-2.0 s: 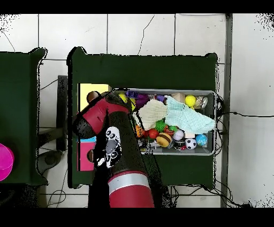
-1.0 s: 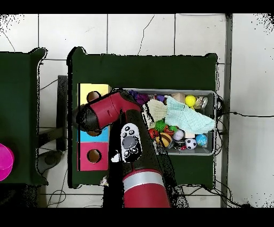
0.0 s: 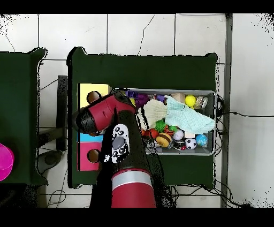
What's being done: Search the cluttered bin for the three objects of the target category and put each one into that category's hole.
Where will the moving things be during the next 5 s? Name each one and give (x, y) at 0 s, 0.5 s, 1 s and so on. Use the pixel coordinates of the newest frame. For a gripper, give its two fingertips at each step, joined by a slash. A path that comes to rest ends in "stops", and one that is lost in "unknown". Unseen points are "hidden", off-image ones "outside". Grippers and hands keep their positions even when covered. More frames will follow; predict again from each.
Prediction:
gripper: (118, 114)/(126, 117) (122, 115)/(129, 118) (123, 116)/(130, 119) (120, 117)/(126, 122) (119, 118)/(126, 122) (119, 118)/(126, 122) (119, 118)/(125, 123) (118, 116)/(124, 121) (116, 113)/(122, 118) stops

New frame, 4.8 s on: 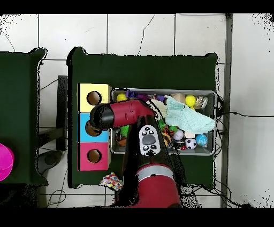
gripper: (114, 111)/(121, 116) (115, 111)/(121, 116) (115, 111)/(122, 115) (117, 109)/(123, 114) (118, 108)/(124, 112) (117, 107)/(124, 111) (118, 105)/(124, 110) (118, 103)/(125, 108) stops

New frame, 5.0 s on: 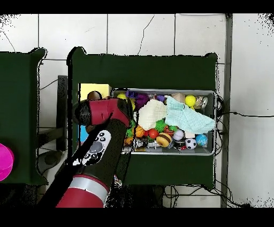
purple building brick: (132, 94) (132, 94) (132, 94) (128, 95) (124, 95) stops
yellow ball: (122, 99) (122, 99) (124, 102) (122, 104) stops
gripper: (120, 102)/(125, 107) (121, 100)/(127, 106) (135, 105)/(139, 111) (136, 109)/(141, 115) (134, 109)/(139, 115) (131, 114)/(136, 120) (131, 119)/(136, 124) (130, 120)/(135, 126) (128, 121)/(133, 127) (125, 119)/(130, 125) (124, 119)/(128, 125)

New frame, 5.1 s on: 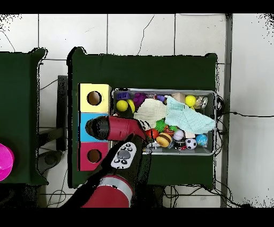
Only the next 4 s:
gripper: (123, 119)/(128, 125) (123, 119)/(127, 126) (121, 118)/(126, 125) (120, 118)/(125, 124) (121, 117)/(125, 124) (121, 114)/(125, 120) (121, 114)/(125, 121) (121, 116)/(124, 123) (120, 119)/(122, 126)

